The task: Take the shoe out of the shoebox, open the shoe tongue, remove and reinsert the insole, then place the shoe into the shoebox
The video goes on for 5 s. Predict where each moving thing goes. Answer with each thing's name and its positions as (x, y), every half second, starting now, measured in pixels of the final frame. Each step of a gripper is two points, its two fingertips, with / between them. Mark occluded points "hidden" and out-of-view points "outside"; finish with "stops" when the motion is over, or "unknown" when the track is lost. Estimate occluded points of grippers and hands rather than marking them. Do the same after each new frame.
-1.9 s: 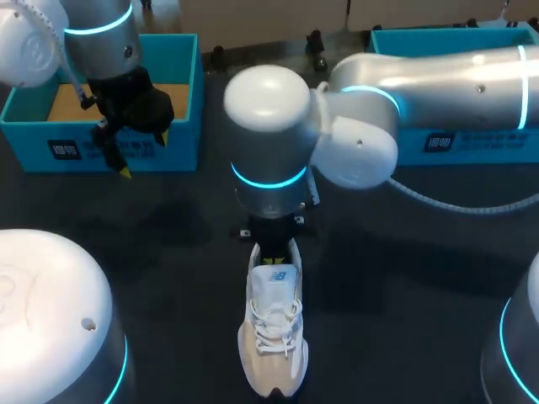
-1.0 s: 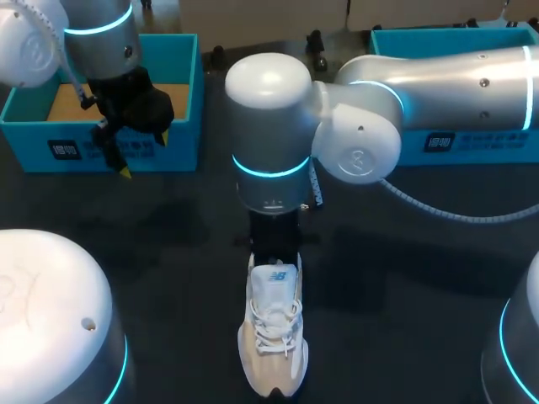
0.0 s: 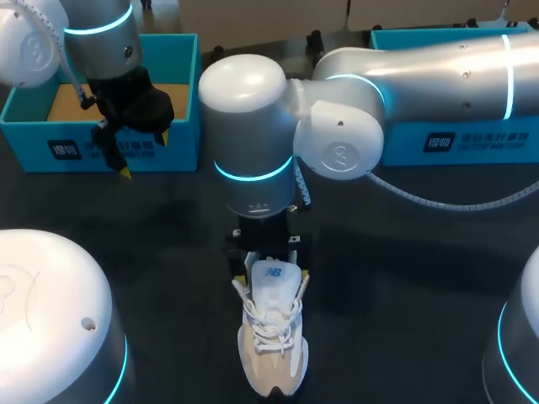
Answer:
robot's right gripper: (248, 282)/(296, 278) (248, 280)/(296, 275) (243, 289)/(293, 284) (239, 303)/(279, 298) (256, 293)/(274, 289) (265, 286)/(280, 283) (268, 273)/(284, 271) (267, 279)/(284, 277) (264, 265)/(283, 256) (253, 269)/(286, 232) (268, 271)/(283, 228)

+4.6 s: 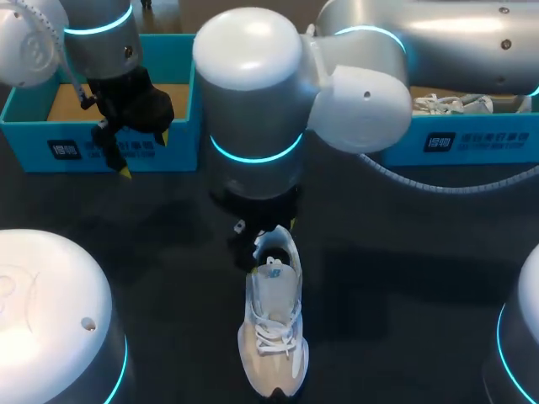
white and beige sneaker: (273, 313) (273, 313) (273, 313) (273, 313) (273, 313) (275, 314) (291, 304) (311, 288) (343, 257) (385, 213) (422, 174)
robot's left gripper: (159, 145)/(129, 174) (159, 145)/(129, 174) (159, 145)/(129, 174) (159, 145)/(129, 174) (159, 145)/(129, 174) (159, 145)/(129, 174) (159, 145)/(129, 174) (159, 145)/(129, 174) (157, 143)/(130, 173) (134, 115)/(127, 147) (90, 98)/(103, 123)
robot's right gripper: (254, 270)/(283, 231) (272, 267)/(285, 224) (275, 253)/(279, 209) (277, 253)/(278, 212) (277, 255)/(277, 218) (275, 245)/(275, 237) (284, 235)/(284, 230) (304, 201)/(303, 195) (314, 196)/(314, 191) (358, 140)/(356, 135) (400, 93)/(398, 88)

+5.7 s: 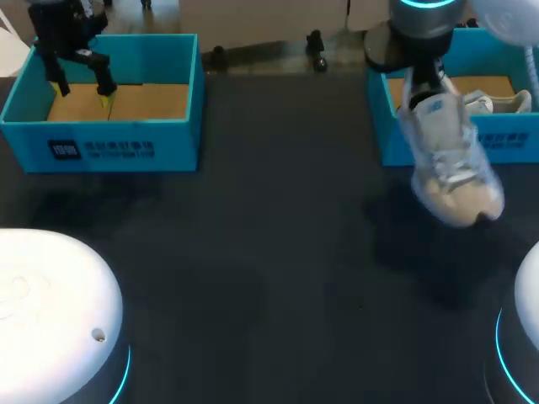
white and beige sneaker: (449, 150) (481, 94) (481, 85) (494, 67) (504, 49) (501, 38) (477, 35) (456, 30) (449, 24) (441, 24) (446, 32)
robot's left gripper: (68, 95)/(106, 105) (33, 86)/(79, 82) (15, 84)/(62, 74) stops
robot's right gripper: (421, 80)/(419, 74) (451, 26)/(449, 21) (451, 21)/(449, 16) (469, 7)/(468, 2) outside (500, 0)/outside (507, 3)/outside (508, 10)/(512, 8) (516, 12)/(521, 11) (507, 19)/(512, 18) (512, 25)/(517, 24)

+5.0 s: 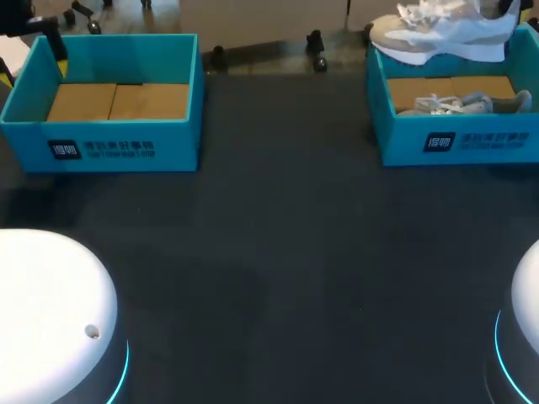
white and beige sneaker: (446, 32) (450, 46) (454, 46) (459, 54) (463, 60) (465, 52) (464, 46) (462, 53) (460, 60) (459, 64) (459, 66)
robot's right gripper: (512, 25)/(517, 24) (512, 37)/(517, 36) (517, 36)/(522, 34) (523, 42)/(528, 40) (528, 49)/(534, 47) (530, 37)/(535, 35) (530, 35)/(535, 34) (526, 41)/(532, 39) (525, 49)/(530, 47) (522, 59)/(527, 58) (523, 55)/(528, 53)

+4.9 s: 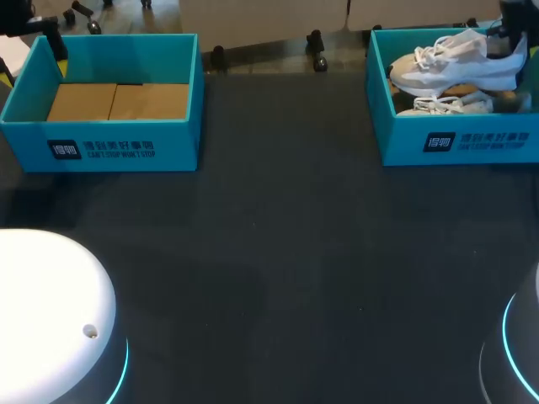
white and beige sneaker: (459, 66) (459, 67) (459, 69) (457, 73) (455, 76) (455, 79) stops
robot's right gripper: (524, 56)/(529, 54) (523, 56)/(528, 55) (521, 60)/(526, 58) (518, 68)/(523, 67) (516, 76)/(521, 74) (514, 73)/(519, 72) (514, 81)/(519, 80) (515, 84)/(520, 83) (507, 84)/(521, 81) (494, 76)/(530, 70) (486, 61)/(526, 58)

